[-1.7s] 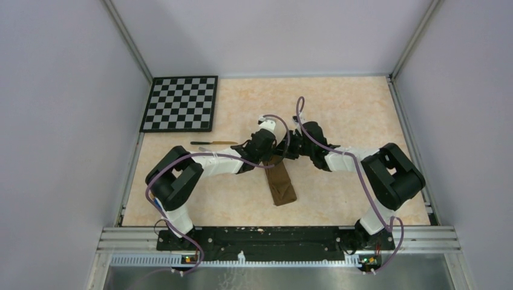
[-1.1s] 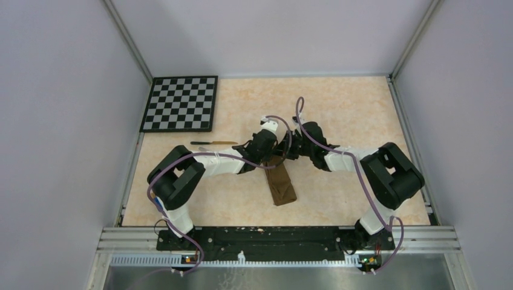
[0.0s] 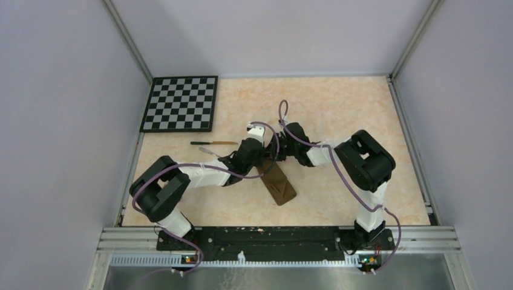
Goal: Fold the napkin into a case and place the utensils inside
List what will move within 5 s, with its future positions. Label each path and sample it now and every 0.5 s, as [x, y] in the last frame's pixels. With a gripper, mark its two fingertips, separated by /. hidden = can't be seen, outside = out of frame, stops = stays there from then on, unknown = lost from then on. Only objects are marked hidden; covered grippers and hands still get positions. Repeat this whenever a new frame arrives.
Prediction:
robot's left gripper: [260, 152]/[260, 152] [256, 152]/[256, 152] [255, 152]/[255, 152] [251, 151]/[252, 152] [238, 153]/[243, 151] [240, 163]/[246, 161] [241, 158]/[249, 156] [249, 154]/[252, 154] stops

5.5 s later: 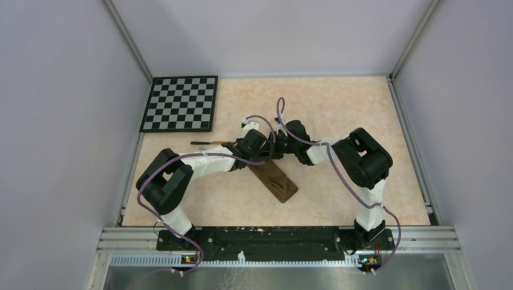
robot's left gripper: [249, 157]/[250, 157] [248, 155]/[248, 155] [248, 157]/[248, 157] [257, 155]/[257, 155] stops
robot's right gripper: [256, 155]/[256, 155] [249, 156]/[249, 156] [247, 159]/[247, 159] [254, 160]/[257, 160] [259, 157]/[262, 158] [255, 164]/[255, 164] [263, 160]/[267, 161] [266, 160]/[266, 161] [257, 159]/[257, 159] [260, 159]/[261, 159] [253, 157]/[253, 157]

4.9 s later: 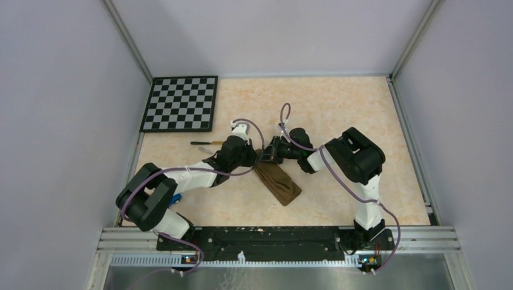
robot's left gripper: [258, 155]/[258, 155] [250, 152]/[259, 152] [247, 157]/[249, 157] [251, 158]/[256, 157] [253, 173]/[259, 170] [258, 180]/[262, 176] [260, 179]/[261, 178] [262, 179]/[262, 179] [262, 180]/[262, 180] [256, 180]/[257, 180] [252, 157]/[252, 157]
robot's right gripper: [255, 158]/[255, 158] [255, 157]/[257, 158] [261, 156]/[261, 156] [258, 158]/[258, 158] [266, 171]/[274, 165] [267, 180]/[274, 172] [266, 183]/[273, 174] [268, 178]/[269, 177] [261, 179]/[261, 179] stops

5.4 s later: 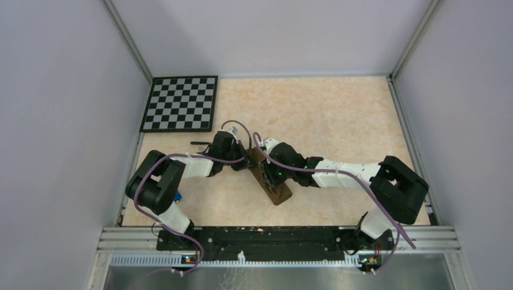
brown folded napkin: [269, 177] [269, 177] [269, 177] [257, 183] [245, 188] [252, 192] [262, 191] [263, 191] [265, 188] [277, 178] [283, 177]
robot's left gripper: [256, 163]/[256, 163] [255, 163]/[255, 163] [255, 163]/[255, 163] [252, 163]/[257, 161] [222, 128]/[234, 126] [218, 135]/[231, 133] [247, 155]/[254, 154] [253, 161]/[257, 160] [248, 154]/[257, 152] [238, 160]/[250, 159] [258, 158]/[270, 157]
robot's right gripper: [263, 181]/[268, 177] [264, 189]/[271, 183] [254, 180]/[263, 172] [261, 176]/[261, 176] [243, 180]/[244, 180] [259, 187]/[259, 187] [274, 174]/[281, 173] [278, 207]/[280, 206] [270, 208]/[275, 206] [295, 178]/[305, 178] [292, 196]/[301, 198]

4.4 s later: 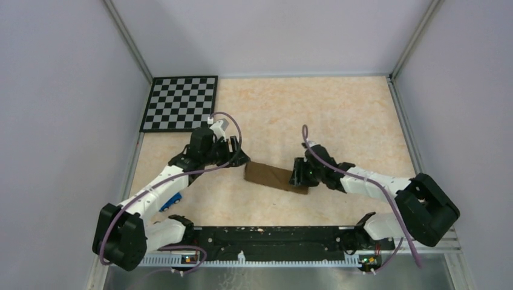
brown folded napkin: [277, 178] [282, 177] [295, 173] [318, 176] [338, 172] [359, 172] [368, 176] stops
silver fork: hidden [216, 155] hidden [216, 155] [216, 155] [216, 155] [216, 155] [216, 155] [216, 155] [216, 155] [226, 163]
robot's left gripper: [238, 160]/[250, 159] [255, 158]/[267, 157] [283, 176]/[293, 180] [302, 194]/[313, 195] [326, 183]/[330, 183] [353, 182]/[356, 182] [357, 187]/[367, 188] [266, 153]/[282, 151] [207, 151]/[216, 136] [211, 159]/[217, 146] [217, 161]/[217, 160]
robot's right gripper: [289, 183]/[298, 183] [289, 193]/[298, 194] [310, 162]/[318, 167] [336, 130]/[347, 133] [340, 136]/[351, 139] [345, 136]/[357, 139] [345, 137]/[357, 140] [342, 133]/[354, 136] [338, 136]/[349, 139] [337, 138]/[349, 140] [334, 141]/[345, 143]

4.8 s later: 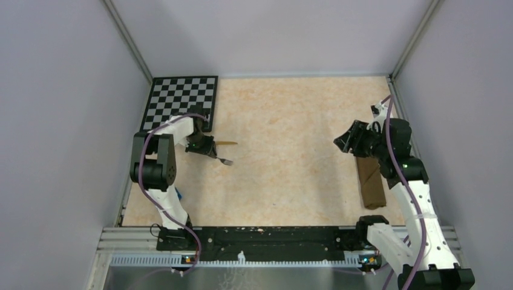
silver fork: [216, 157] [248, 176] [252, 178] [250, 177] [250, 178] [250, 181] [247, 180] [252, 175] [261, 174] stops
robot's left gripper: [215, 158]/[215, 156] [245, 176]/[247, 171] [244, 182]/[253, 163] [238, 161]/[255, 160] [254, 173]/[265, 173] [248, 178]/[262, 177] [244, 169]/[254, 168] [247, 177]/[253, 176] [241, 177]/[254, 174] [219, 165]/[234, 161] [211, 166]/[226, 162]
robot's right gripper: [336, 140]/[347, 142] [304, 163]/[314, 163] [278, 187]/[284, 189] [264, 176]/[266, 177] [268, 148]/[270, 148] [270, 191]/[276, 192] [257, 193]/[258, 194] [257, 158]/[257, 158] [263, 163]/[272, 162] [254, 171]/[261, 167] [258, 170]/[258, 170]

